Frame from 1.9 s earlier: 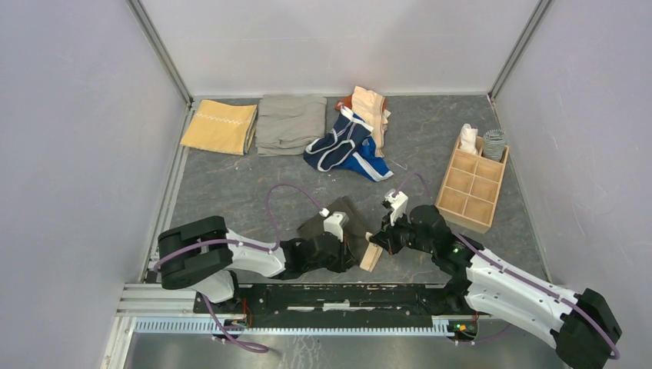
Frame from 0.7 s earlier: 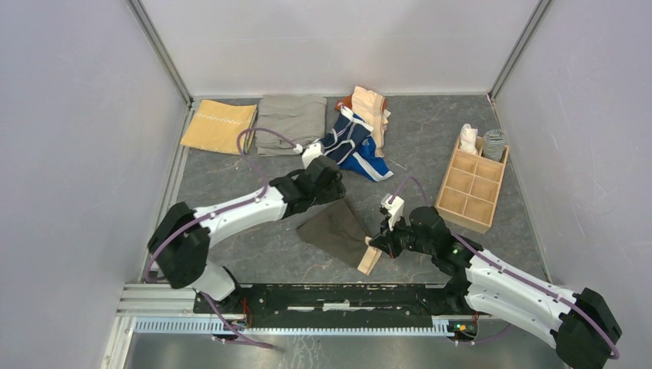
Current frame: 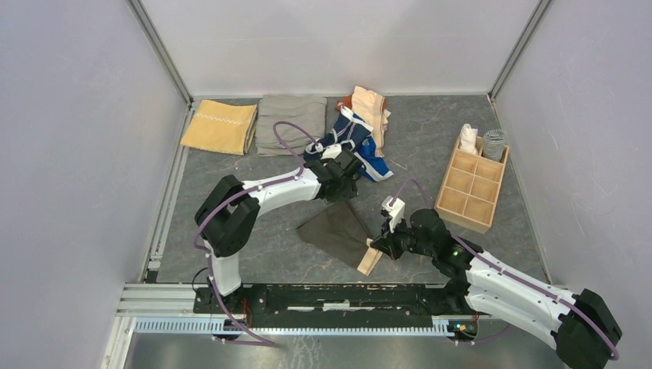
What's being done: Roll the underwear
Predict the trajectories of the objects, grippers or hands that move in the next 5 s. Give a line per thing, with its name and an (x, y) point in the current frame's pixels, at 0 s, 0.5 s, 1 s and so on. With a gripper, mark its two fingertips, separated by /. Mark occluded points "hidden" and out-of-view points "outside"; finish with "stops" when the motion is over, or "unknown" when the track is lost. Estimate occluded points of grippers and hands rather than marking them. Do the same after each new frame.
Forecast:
robot's left gripper: (338, 198)/(352, 195) (338, 205)/(350, 202) (345, 203)/(346, 203) (348, 201)/(348, 201) (336, 198)/(336, 198) (346, 187)/(346, 187) (330, 194)/(345, 189) (353, 182)/(368, 177) (355, 195)/(370, 191) (359, 200)/(373, 196) (361, 202)/(370, 200)

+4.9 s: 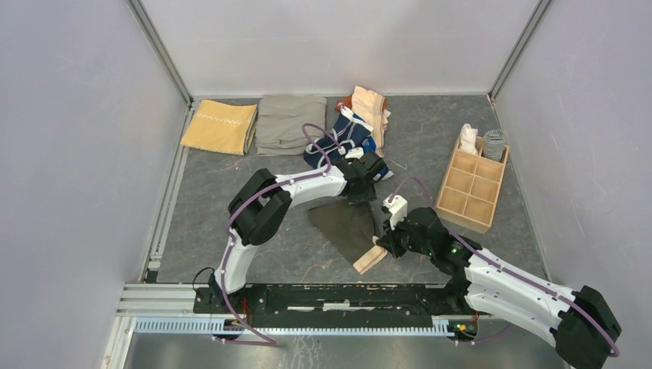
dark olive underwear with beige waistband: (347, 230) (347, 231) (346, 233) (346, 236) (346, 238) (345, 240) (346, 241) (341, 245) (341, 233) (338, 225) (338, 229)
robot's left gripper: (361, 202)/(371, 200) (356, 204)/(365, 203) (355, 206)/(359, 206) (355, 206)/(355, 206) (355, 205)/(355, 205) (349, 204)/(349, 204) (340, 206)/(340, 206) (327, 214)/(327, 214) (324, 215)/(324, 215) (329, 196)/(329, 196) (321, 210)/(321, 210)
robot's right gripper: (377, 242)/(377, 242) (377, 242)/(377, 242) (377, 242)/(377, 242) (377, 242)/(377, 242) (378, 242)/(378, 242) (381, 239)/(381, 239) (380, 235)/(380, 235) (375, 236)/(375, 236) (375, 226)/(375, 226) (369, 220)/(369, 220) (364, 241)/(364, 241)

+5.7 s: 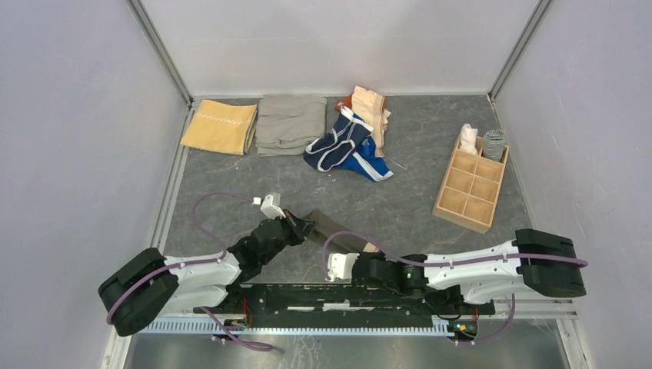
robot's left gripper: (314, 222)/(314, 222) (310, 226)/(310, 226) (296, 224)/(302, 220) (310, 208)/(310, 208) (324, 220)/(324, 220) (323, 225)/(323, 225) (324, 225)/(324, 225) (324, 225)/(324, 225) (331, 221)/(331, 221) (351, 201)/(351, 201) (339, 182)/(339, 182)
robot's right gripper: (361, 256)/(361, 256) (359, 261)/(359, 261) (356, 260)/(356, 260) (356, 260)/(356, 260) (356, 263)/(356, 258) (357, 275)/(358, 260) (356, 255)/(356, 254) (353, 262)/(353, 262) (351, 269)/(351, 269) (340, 272)/(341, 271) (364, 233)/(368, 229)

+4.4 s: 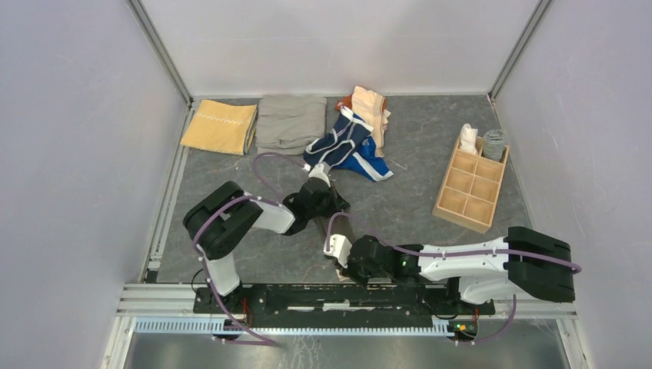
dark olive underwear with beige waistband: (337, 237) (339, 239) (339, 240) (343, 236) (344, 232) (345, 228) (347, 228) stops
robot's left gripper: (349, 204)/(349, 204) (350, 184)/(350, 184) (303, 230)/(303, 230) (320, 220)/(320, 220) (320, 206)/(320, 206) (318, 252)/(318, 252) (332, 257)/(332, 257) (317, 259)/(317, 259) (332, 255)/(332, 255) (331, 256)/(331, 256) (334, 238)/(334, 238)
robot's right gripper: (341, 274)/(341, 274) (353, 239)/(357, 234) (376, 238)/(376, 238) (370, 255)/(370, 255) (366, 250)/(366, 250) (368, 258)/(368, 258) (365, 267)/(365, 267) (359, 256)/(359, 256) (357, 259)/(357, 259) (357, 259)/(357, 259) (373, 239)/(379, 236)

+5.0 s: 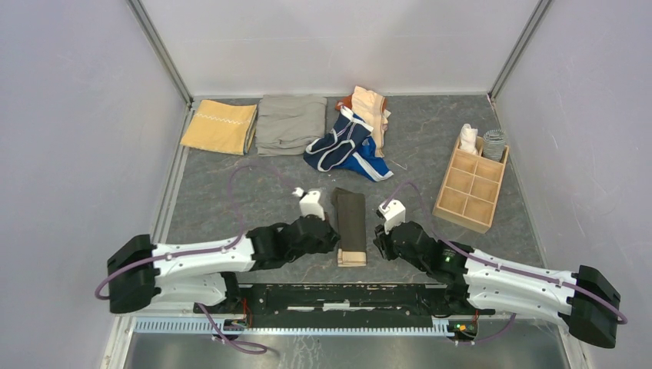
robot's left gripper: (340, 236)/(340, 236) (350, 238)/(350, 238) (346, 230)/(346, 230) (347, 223)/(347, 223) (344, 235)/(344, 235) stops
robot's right gripper: (374, 240)/(380, 236) (379, 243)/(387, 238) (373, 246)/(384, 236) (365, 227)/(384, 207) (369, 238)/(379, 214) (370, 264)/(368, 241) (365, 269)/(359, 249) (361, 261)/(357, 244) (355, 261)/(351, 244) (352, 258)/(348, 245) (354, 252)/(354, 252)

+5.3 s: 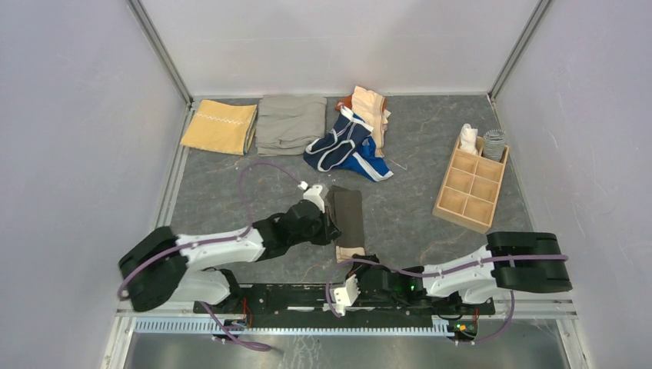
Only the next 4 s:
dark olive underwear with beige waistband: (348, 223) (341, 233) (338, 237) (338, 237) (340, 229) (343, 223) (343, 225) (342, 233) (343, 236)
robot's left gripper: (341, 233)/(341, 233) (326, 222)/(326, 222) (307, 227)/(307, 227) (297, 226)/(297, 226) (306, 229)/(306, 229) (314, 228)/(314, 228) (321, 225)/(321, 225) (321, 226)/(321, 226) (326, 230)/(326, 230)
robot's right gripper: (352, 257)/(352, 257) (345, 267)/(345, 267) (341, 271)/(341, 271) (339, 270)/(339, 270) (338, 258)/(338, 258) (341, 246)/(341, 246) (343, 243)/(343, 243) (340, 257)/(340, 257) (343, 253)/(343, 253)

